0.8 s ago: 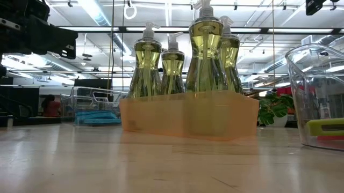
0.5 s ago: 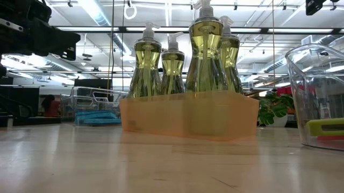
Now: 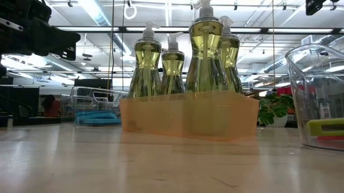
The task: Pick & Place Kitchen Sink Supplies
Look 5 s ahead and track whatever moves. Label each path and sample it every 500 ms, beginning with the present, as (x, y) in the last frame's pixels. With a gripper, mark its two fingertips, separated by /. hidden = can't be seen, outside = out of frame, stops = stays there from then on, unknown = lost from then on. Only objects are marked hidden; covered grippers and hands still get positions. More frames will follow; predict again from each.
robot's right gripper: outside outside outside (285, 9)/(283, 10) (283, 32)/(282, 33) (284, 45)/(282, 46) (286, 51)/(285, 52) (272, 55)/(271, 56) (271, 49)/(270, 50) stops

